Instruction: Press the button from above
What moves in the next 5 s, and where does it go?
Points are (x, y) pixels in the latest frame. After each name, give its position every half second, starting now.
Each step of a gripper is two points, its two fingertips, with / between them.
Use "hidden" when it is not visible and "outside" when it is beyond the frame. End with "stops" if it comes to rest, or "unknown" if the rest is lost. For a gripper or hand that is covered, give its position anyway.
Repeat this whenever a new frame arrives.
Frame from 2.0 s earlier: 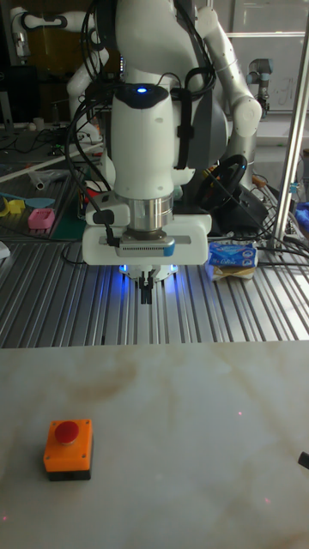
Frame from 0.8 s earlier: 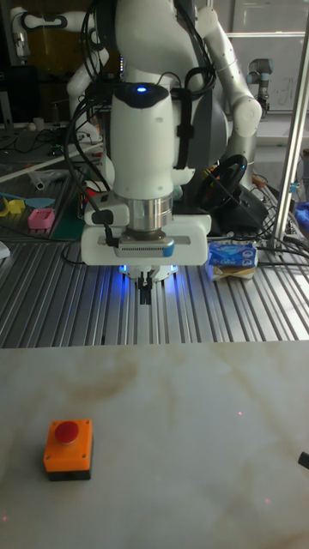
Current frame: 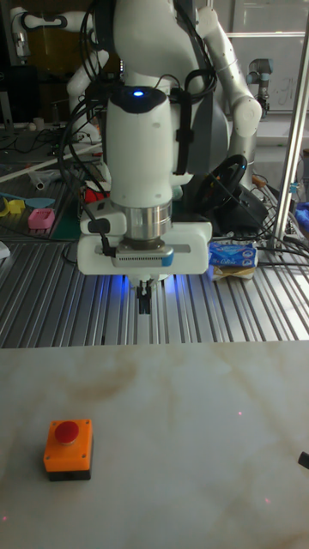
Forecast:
robot gripper: (141, 313)/(147, 313) (131, 325)/(137, 325) (121, 337)/(127, 337) (110, 346)/(116, 346) (98, 356)/(105, 356) (88, 369)/(94, 369) (80, 379)/(86, 379) (74, 387)/(80, 387) (68, 396)/(74, 396) (66, 403)/(72, 403) (66, 410)/(73, 410)

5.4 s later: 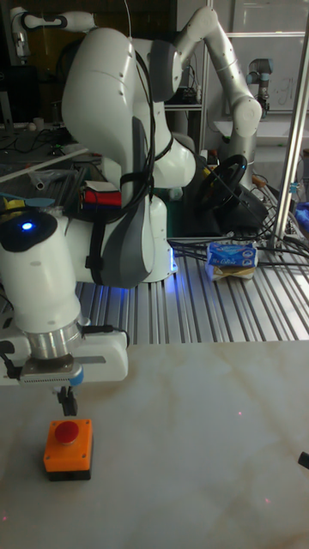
robot gripper: (67, 415)/(73, 415) (68, 418)/(74, 417) (69, 420)/(75, 419) (69, 422)/(76, 421) (70, 423)/(76, 423) stops

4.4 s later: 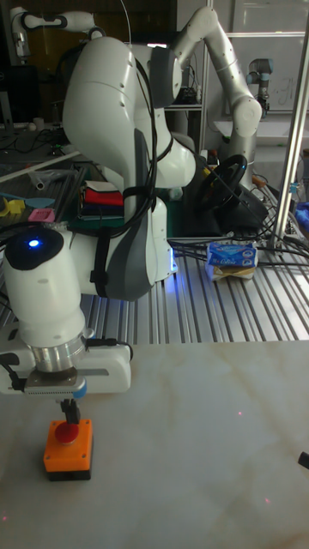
robot gripper: (70, 423)/(76, 423) (70, 425)/(76, 425) (69, 426)/(75, 426) (69, 428)/(75, 428) (68, 429)/(74, 429) (68, 431)/(74, 431) (67, 432)/(74, 432) (67, 434)/(73, 434) (66, 435)/(73, 435) (66, 436)/(72, 436) (65, 438)/(72, 438)

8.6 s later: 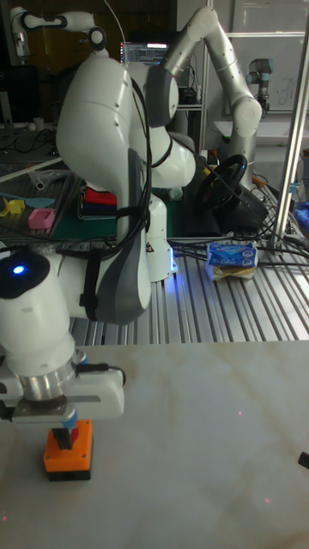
robot gripper: (62, 449)/(69, 449) (62, 443)/(69, 443) (61, 437)/(69, 437) (65, 428)/(72, 428) (70, 417)/(77, 417) (70, 418)/(76, 418) (68, 420)/(75, 420) (66, 422)/(73, 422) (65, 424)/(71, 424) (63, 428)/(69, 428) (62, 430)/(68, 430)

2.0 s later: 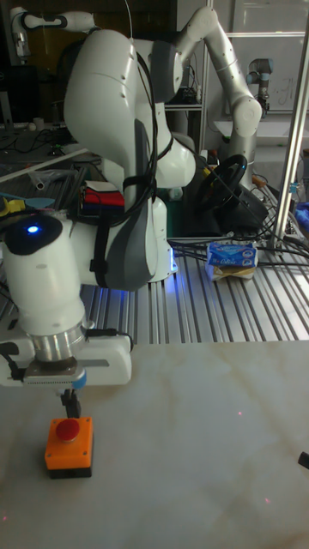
robot gripper: (70, 417)/(77, 417) (70, 418)/(76, 418) (68, 420)/(75, 420) (66, 422)/(73, 422) (65, 424)/(71, 424) (63, 428)/(69, 428) (62, 430)/(68, 430) (60, 430)/(66, 430) (61, 431)/(67, 431) (62, 432)/(68, 432) (62, 433)/(69, 433)

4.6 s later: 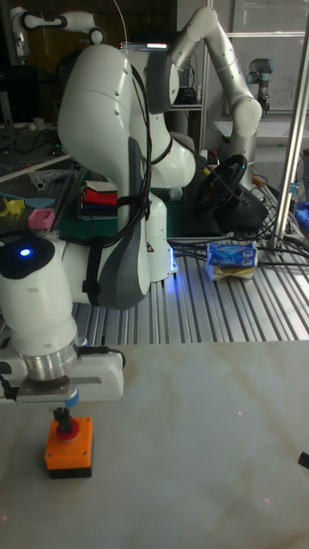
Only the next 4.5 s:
robot gripper: (62, 432)/(69, 432) (62, 434)/(69, 434) (62, 435)/(69, 435) (62, 434)/(68, 434) (61, 432)/(67, 432) (61, 414)/(68, 414) (63, 392)/(70, 393) (66, 378)/(73, 378) (73, 363)/(80, 364) (77, 355)/(84, 355)

